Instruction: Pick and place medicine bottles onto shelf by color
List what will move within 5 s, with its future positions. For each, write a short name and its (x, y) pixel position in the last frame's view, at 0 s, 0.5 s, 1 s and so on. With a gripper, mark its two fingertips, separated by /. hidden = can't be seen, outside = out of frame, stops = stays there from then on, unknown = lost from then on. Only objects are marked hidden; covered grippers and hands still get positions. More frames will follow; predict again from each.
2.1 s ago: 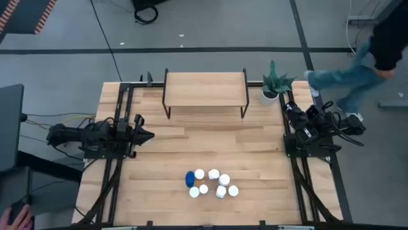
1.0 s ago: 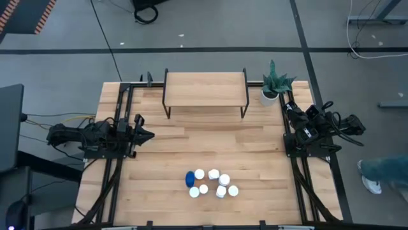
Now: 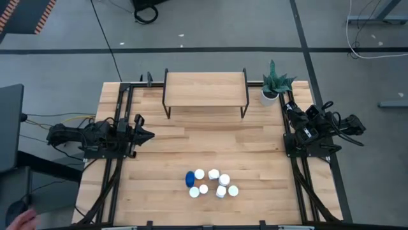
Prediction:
robot's left gripper: (155, 135)/(155, 136) (155, 135)/(155, 136) (155, 134)/(155, 136) (153, 125)/(153, 126) (145, 115)/(145, 116) (156, 94)/(155, 95) (135, 70)/(134, 72) (162, 82)/(161, 84) (194, 101)/(193, 104) (195, 115)/(193, 122) (190, 128)/(190, 139)
robot's right gripper: (288, 112)/(287, 110) (288, 112)/(287, 110) (288, 112)/(287, 110) (288, 112)/(287, 110) (288, 112)/(287, 110) (289, 95)/(288, 93) (254, 90)/(255, 88) (242, 87)/(243, 85) (237, 93)/(238, 91) (240, 84)/(240, 81) (218, 123)/(219, 121)

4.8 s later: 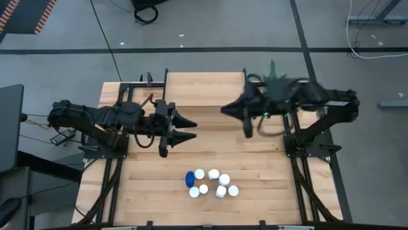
robot's left gripper: (197, 125)/(196, 135) (188, 140)/(188, 150) (183, 145)/(184, 154) (183, 150)/(184, 158) (184, 164)/(188, 173) (191, 173)/(195, 183) (199, 162)/(197, 175) (199, 167)/(197, 179) (201, 168)/(199, 180) stops
robot's right gripper: (220, 111)/(220, 109) (220, 144)/(221, 138) (226, 154)/(229, 143) (222, 157)/(226, 147) (226, 160)/(231, 150) stops

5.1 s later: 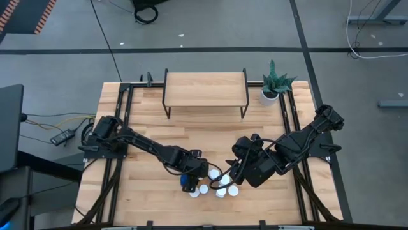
orange bottle with white cap: (200, 174) (199, 169) (194, 147) (185, 112) (175, 95) hidden hidden (175, 96) hidden hidden hidden
robot's left gripper: (201, 169)/(199, 180) (198, 163)/(197, 173) (194, 140)/(195, 150) (184, 105)/(187, 114) (170, 87)/(175, 96) (172, 89)/(177, 98) (172, 89)/(178, 98) (172, 77)/(179, 87) (174, 96)/(180, 102) (179, 108)/(179, 108) (178, 106)/(179, 106)

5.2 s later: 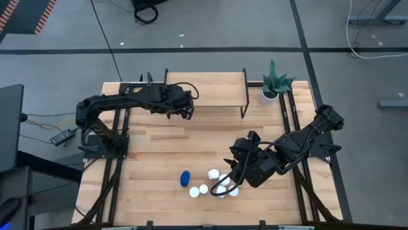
robot's left gripper: (178, 105)/(178, 105) (177, 100)/(177, 100) (181, 104)/(181, 104) (175, 110)/(176, 110) (176, 103)/(176, 103) (174, 98)/(174, 98) (175, 93)/(175, 93) (180, 99)/(180, 99) (180, 92)/(181, 92) (178, 87)/(178, 87) (178, 84)/(178, 85)

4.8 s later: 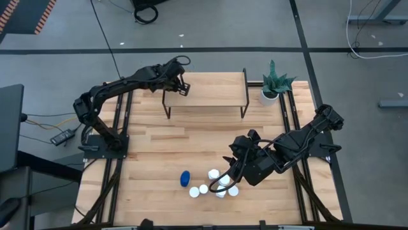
robot's left gripper: (177, 85)/(177, 85) (177, 83)/(177, 84) (172, 86)/(172, 86) (175, 82)/(175, 82) (174, 92)/(174, 93) (172, 125)/(174, 127) (171, 159)/(174, 170) (175, 171)/(185, 178) (181, 176)/(192, 180) stops
robot's right gripper: (223, 157)/(229, 147) (223, 157)/(229, 147) (223, 156)/(229, 146) (223, 156)/(229, 146) (223, 156)/(229, 146) (221, 154)/(229, 145) (221, 154)/(229, 147) (223, 157)/(232, 152) (226, 163)/(233, 156) stops

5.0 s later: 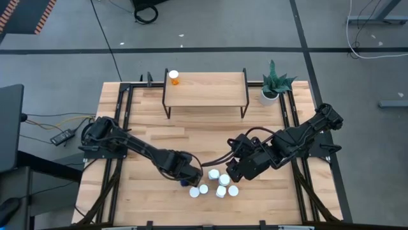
white bottle with blue cap: (185, 178) (183, 180) (182, 181) (182, 180) (179, 177) (176, 159) (172, 126) (169, 105) (170, 97) (171, 94) (171, 93)
robot's left gripper: (180, 174)/(191, 179) (180, 176)/(189, 180) (178, 180)/(188, 185) (178, 179)/(188, 184) (179, 180)/(186, 184) (174, 156)/(180, 161) (171, 124)/(178, 126) (165, 98)/(173, 100) (167, 93)/(174, 96) (167, 89)/(175, 91) (167, 90)/(175, 93)

